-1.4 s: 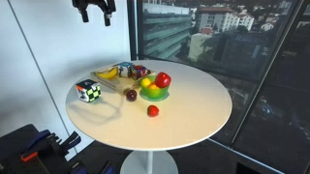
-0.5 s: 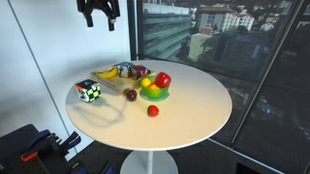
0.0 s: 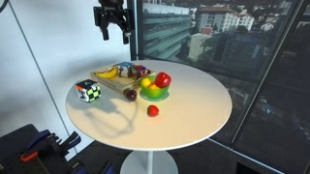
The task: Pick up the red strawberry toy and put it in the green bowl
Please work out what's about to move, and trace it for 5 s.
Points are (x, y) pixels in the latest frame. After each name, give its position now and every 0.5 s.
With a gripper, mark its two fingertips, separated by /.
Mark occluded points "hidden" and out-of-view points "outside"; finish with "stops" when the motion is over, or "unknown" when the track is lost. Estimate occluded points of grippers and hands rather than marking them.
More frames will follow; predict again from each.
gripper: (125, 44)/(107, 40) (133, 61)/(115, 55) (133, 63)/(115, 57) (135, 67)/(117, 61) (148, 82)/(131, 74) (158, 94)/(139, 87) (164, 100)/(144, 96) (163, 107)/(143, 103) (164, 109)/(144, 105) (160, 111)/(146, 108) (161, 108)/(149, 106)

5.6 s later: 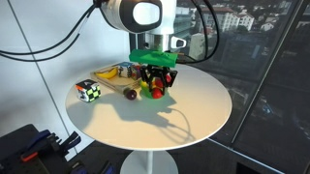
red strawberry toy: (157, 93) (157, 77) (151, 70) (150, 71) (150, 74) (152, 77) stops
gripper: (163, 94)/(151, 92) (162, 77)/(151, 74) (156, 70)/(146, 67) (155, 72)/(145, 70) (154, 74)/(145, 72) (159, 73)/(143, 69) (160, 73)/(144, 68) (158, 68)/(142, 63) (155, 70)/(138, 64) (151, 78)/(134, 71) (149, 84)/(133, 78)

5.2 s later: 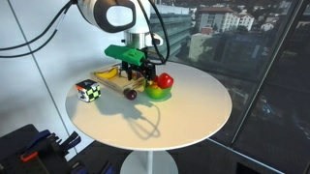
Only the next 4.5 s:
gripper: (147, 86)/(131, 80) (143, 90)/(128, 84) (141, 95)/(126, 88) (141, 95)/(126, 88) (141, 95)/(126, 88) (134, 94)/(119, 87) (128, 83)/(112, 77) (117, 70)/(99, 65) (106, 57)/(88, 52) (101, 50)/(83, 45)

